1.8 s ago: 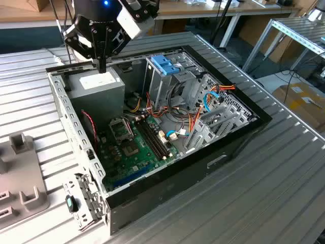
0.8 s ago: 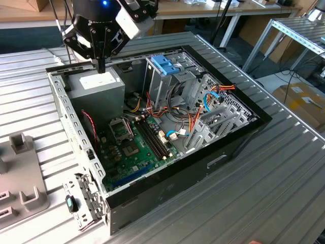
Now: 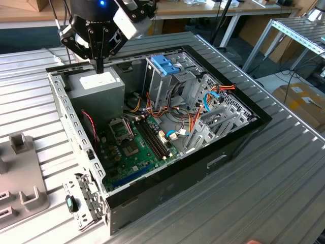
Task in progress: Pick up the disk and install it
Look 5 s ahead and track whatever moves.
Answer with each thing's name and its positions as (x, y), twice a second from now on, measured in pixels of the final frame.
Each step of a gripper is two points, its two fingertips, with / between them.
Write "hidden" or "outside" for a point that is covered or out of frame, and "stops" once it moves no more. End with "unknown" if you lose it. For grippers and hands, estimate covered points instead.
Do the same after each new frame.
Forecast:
gripper: (101, 73)/(101, 73) (101, 73)/(101, 73) (100, 74)/(99, 74) (96, 74)/(96, 74) (91, 75)/(91, 76) (89, 76)/(89, 76) (86, 77)/(86, 77) (80, 78)/(80, 78) (75, 80)/(74, 80) (68, 81)/(67, 81) (60, 83)/(59, 83)

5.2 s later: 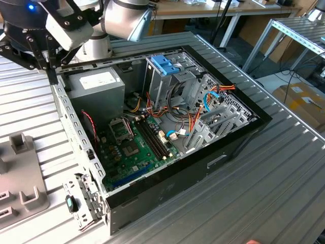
gripper: (57, 84)/(56, 84) (49, 86)/(48, 86) (39, 89)/(38, 89) (31, 90)/(31, 91) (24, 92)/(24, 92) (14, 95)/(13, 95) (7, 96)/(6, 97) outside outside outside outside

